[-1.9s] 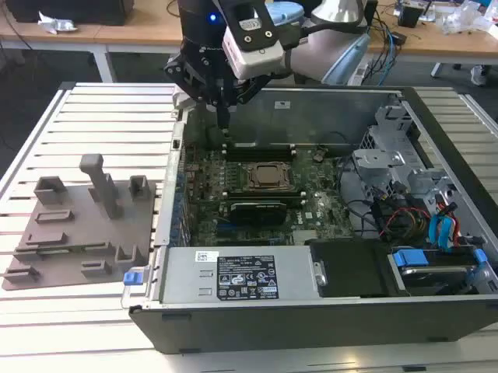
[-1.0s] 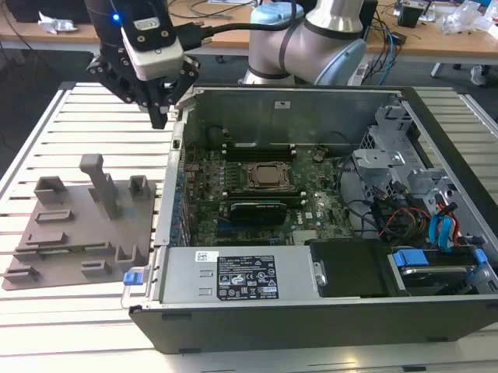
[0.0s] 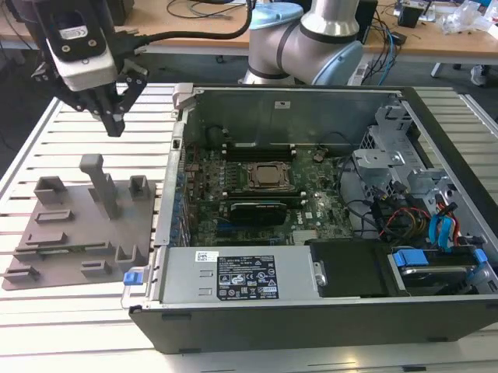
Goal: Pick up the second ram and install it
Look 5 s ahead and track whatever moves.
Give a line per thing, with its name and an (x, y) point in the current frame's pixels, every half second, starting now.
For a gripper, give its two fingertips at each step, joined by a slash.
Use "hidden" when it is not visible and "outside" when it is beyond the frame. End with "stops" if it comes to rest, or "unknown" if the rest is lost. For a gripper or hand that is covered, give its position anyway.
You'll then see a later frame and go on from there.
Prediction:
black robot gripper: (112, 135)/(118, 135) (85, 145)/(91, 144) (47, 153)/(54, 152) (23, 158)/(29, 158) (9, 166)/(15, 165) (13, 175)/(20, 174) (33, 181)/(40, 180) (37, 182)/(44, 181) stops

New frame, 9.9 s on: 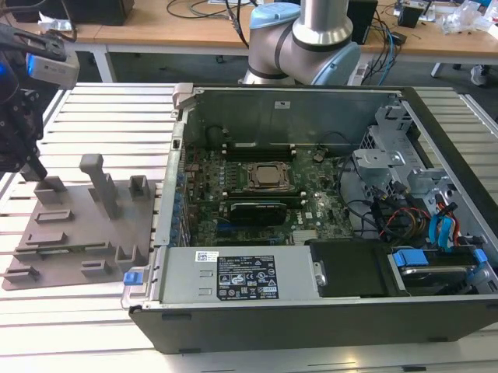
black robot gripper: (38, 180)/(42, 176) (38, 180)/(41, 176) (38, 184)/(42, 179) (41, 195)/(45, 189) (44, 205)/(48, 198) (47, 215)/(51, 207) (50, 225)/(54, 217) (55, 233)/(60, 221) (59, 240)/(65, 225) (60, 245)/(65, 230) (58, 249)/(64, 235)

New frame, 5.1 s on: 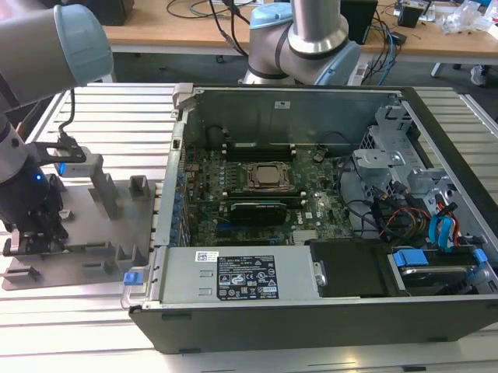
green RAM stick: (63, 249) (63, 249) (63, 249) (63, 249) (63, 249) (63, 249) (64, 249) (64, 249) (64, 249) (62, 246) (57, 241)
black robot gripper: (58, 249)/(63, 236) (62, 254)/(67, 241) (64, 255)/(68, 244) (65, 252)/(67, 246) (65, 252)/(67, 246) (65, 251)/(67, 246) (65, 251)/(68, 246) (65, 251)/(68, 246) (65, 251)/(68, 246) (63, 249)/(66, 244) (58, 243)/(60, 238)

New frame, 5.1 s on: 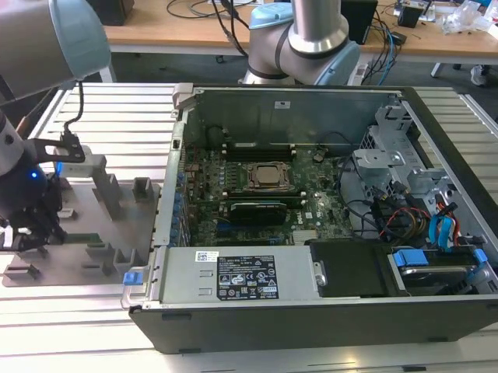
green RAM stick: (56, 239) (49, 228) (43, 221) (34, 209) (29, 202) (21, 193) (10, 180) (2, 166) (1, 153) (3, 153) (14, 153)
black robot gripper: (57, 242)/(59, 237) (48, 232)/(51, 227) (42, 224)/(44, 220) (33, 213)/(35, 209) (26, 206)/(30, 202) (19, 197)/(22, 192) (9, 184)/(12, 180) (2, 176)/(5, 171) outside outside (14, 158)/(17, 153)

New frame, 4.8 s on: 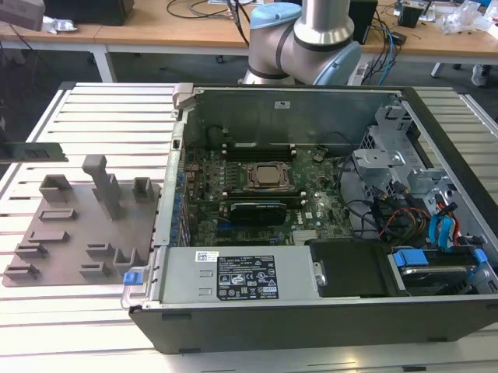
green RAM stick: (4, 153) (30, 153) (56, 153) (82, 152) (108, 152) (134, 152) (152, 152) (176, 151) (202, 150) (227, 147) (251, 141)
black robot gripper: (3, 158)/(6, 153) (30, 157)/(33, 153) (58, 157)/(60, 153) (85, 157)/(86, 152) (110, 157)/(112, 152) (137, 156)/(138, 152) (154, 156)/(156, 152) (178, 155)/(179, 151) (204, 153)/(205, 149) (230, 150)/(231, 146) (254, 145)/(255, 140)

